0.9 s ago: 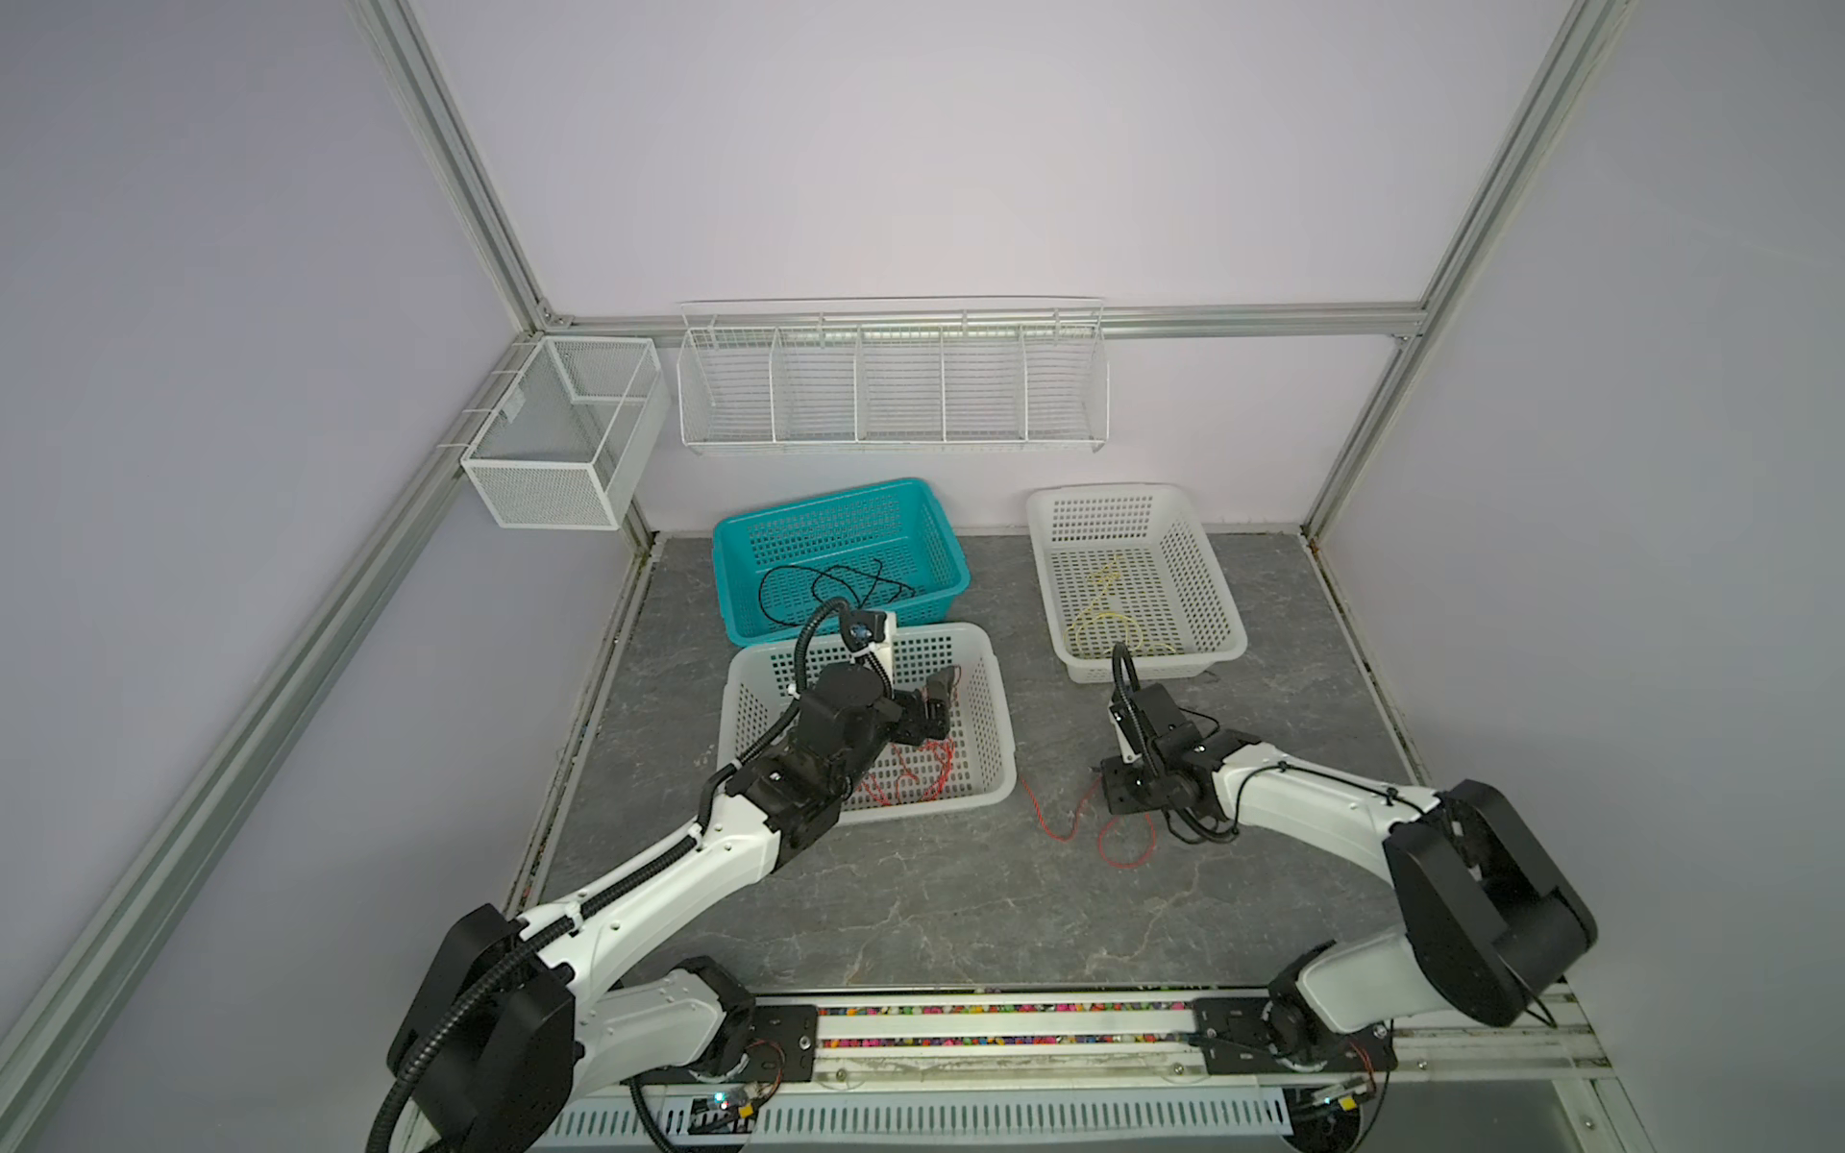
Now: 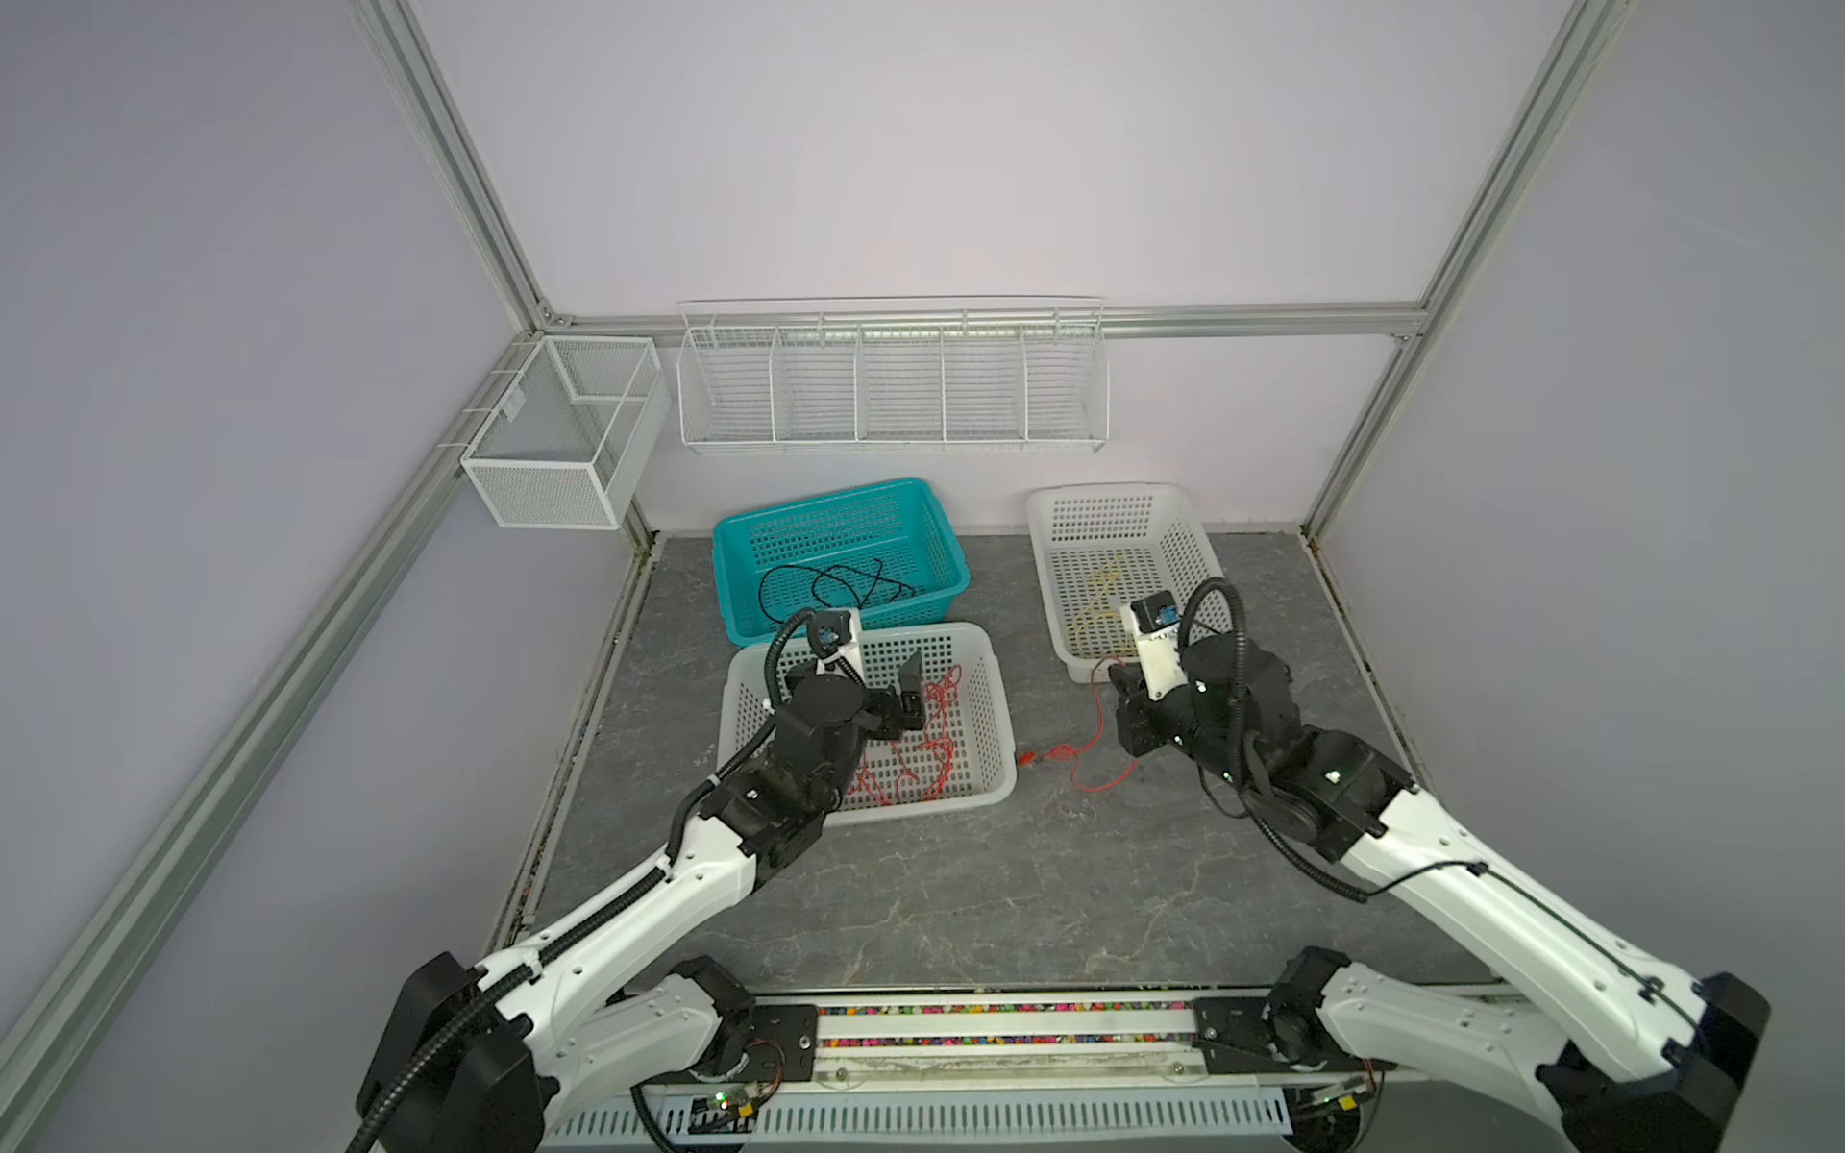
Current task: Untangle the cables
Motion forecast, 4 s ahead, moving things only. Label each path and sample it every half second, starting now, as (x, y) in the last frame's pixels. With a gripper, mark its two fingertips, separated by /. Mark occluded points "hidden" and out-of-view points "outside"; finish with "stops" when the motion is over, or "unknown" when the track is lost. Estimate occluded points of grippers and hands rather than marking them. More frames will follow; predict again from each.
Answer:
red cable: (1087, 747) (1031, 703) (963, 688) (935, 715) (908, 742) (896, 752) stops
robot's left gripper: (837, 656)/(915, 658) (792, 664)/(875, 660) (779, 679)/(862, 673) (765, 683)/(847, 673) (734, 700)/(814, 681) (712, 710)/(792, 691) (677, 708)/(751, 685) (690, 685)/(764, 668) (690, 683)/(764, 666)
robot's right gripper: (1110, 670)/(1114, 669) (1065, 593)/(1068, 591) (949, 622)/(953, 619) (936, 690)/(945, 684) (953, 666)/(1009, 630) (1150, 683)/(1222, 675) (1233, 704)/(1307, 712) (1255, 715)/(1325, 729) (1201, 693)/(1263, 695)

